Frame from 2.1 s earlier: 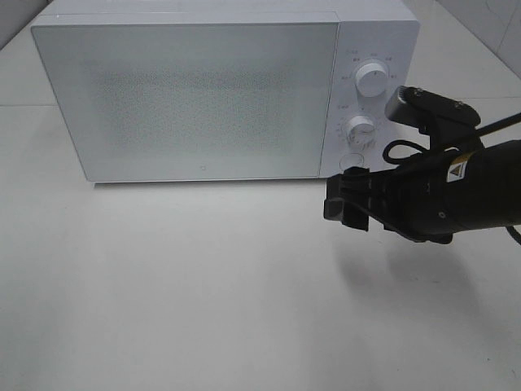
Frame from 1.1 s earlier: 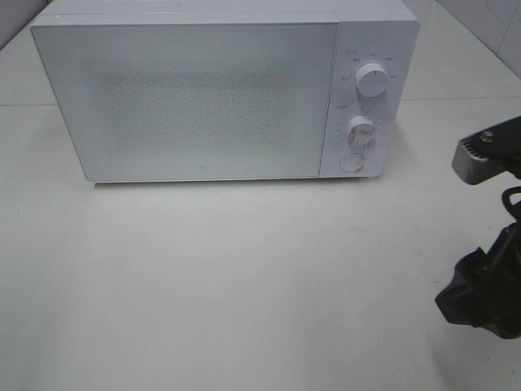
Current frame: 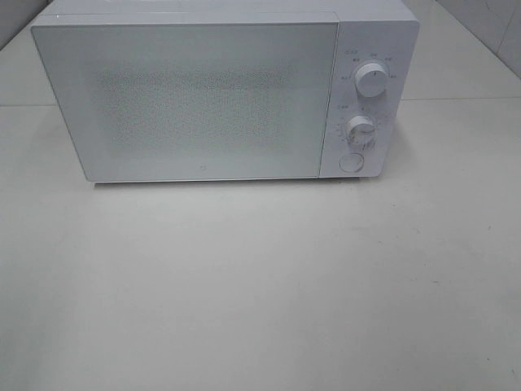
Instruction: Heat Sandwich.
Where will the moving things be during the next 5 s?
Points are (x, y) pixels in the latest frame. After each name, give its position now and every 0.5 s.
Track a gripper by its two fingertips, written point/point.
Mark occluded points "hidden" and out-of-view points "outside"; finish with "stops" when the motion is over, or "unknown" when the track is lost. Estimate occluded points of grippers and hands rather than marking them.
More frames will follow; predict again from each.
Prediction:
black robot gripper: outside outside outside outside outside (515, 124)/(517, 107) (484, 106)/(488, 91) (446, 100)/(454, 87) (422, 140)/(431, 116) (385, 183)/(399, 150) (360, 213)/(376, 181)

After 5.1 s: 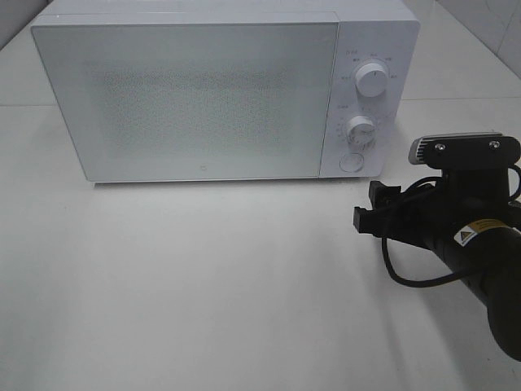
white microwave door: (194, 103) (194, 103) (194, 103) (194, 103) (194, 103) (194, 103) (194, 103) (194, 103) (194, 103) (193, 106) (182, 128)
black robot gripper: (357, 219)/(373, 187) (358, 209)/(375, 183) (393, 215)/(386, 169) (398, 212)/(393, 167) (392, 194)/(392, 186) (384, 201)/(384, 194) (363, 190)/(363, 182) (356, 178)/(356, 172) (350, 169)/(350, 162) (346, 166)/(346, 160) (345, 165)/(345, 159)

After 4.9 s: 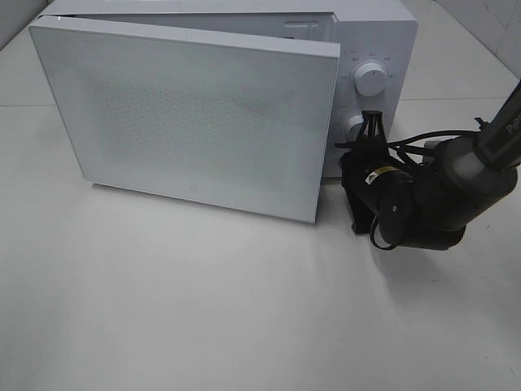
white microwave door: (192, 119) (143, 165) (135, 170) (127, 176) (121, 181) stops
black robot gripper: (345, 165)/(345, 159) (345, 165)/(345, 159) (345, 165)/(345, 159) (345, 165)/(345, 159) (345, 165)/(345, 159) (364, 170)/(364, 164) (379, 186)/(379, 181) (368, 182)/(368, 178) (341, 155)/(343, 150) (365, 176)/(361, 168) (384, 189)/(375, 180)

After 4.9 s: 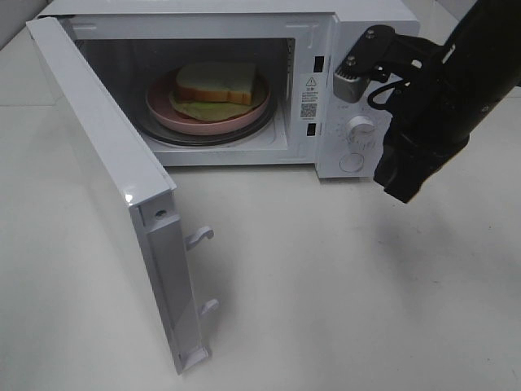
black robot gripper: (384, 187)/(376, 178) (383, 195)/(373, 188) (383, 198)/(368, 196) (384, 202)/(363, 204) (362, 196)/(339, 198) (324, 183)/(302, 184) (287, 169)/(265, 169) (260, 167)/(240, 166) (242, 166)/(224, 165) (235, 162)/(218, 160) (236, 156)/(219, 154)

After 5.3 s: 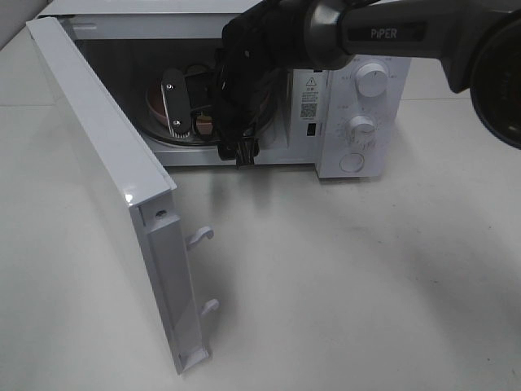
pink plate: (208, 102) (213, 100) (222, 97) (223, 95) (220, 94) (209, 104) (215, 125) (231, 142) (250, 149) (285, 161) (348, 171)
sandwich: (216, 90) (219, 90) (227, 90) (228, 89) (224, 90) (211, 99) (219, 121) (235, 138) (256, 145) (290, 156) (351, 166)
black robot gripper: (236, 152)/(220, 150) (227, 142)/(216, 141) (224, 136)/(219, 134) (227, 137)/(222, 135) (232, 138)/(227, 136) (231, 152)/(226, 150) (247, 174)/(241, 173) (272, 191)/(266, 189) (301, 196)/(296, 192) (344, 208)/(340, 204) (421, 220)/(417, 216)

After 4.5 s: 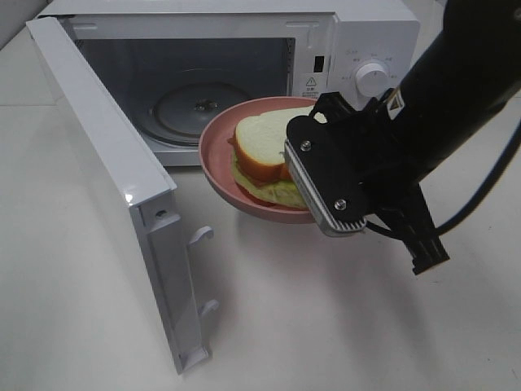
pink plate: (281, 160) (342, 169) (426, 190) (503, 185) (519, 205) (519, 219) (519, 231) (519, 239) stops
sandwich: (286, 156) (346, 165) (426, 185) (505, 180) (519, 195) hidden hidden hidden (519, 231) stops
black robot gripper: (339, 208)/(335, 204) (415, 218)/(410, 213) (491, 241)/(487, 236) (516, 237)/(515, 232) (519, 253)/(519, 248) (516, 253)/(515, 249) (510, 249)/(507, 245) (500, 252)/(497, 248) (486, 260)/(491, 254) (478, 254)/(497, 249) (477, 235)/(506, 230)

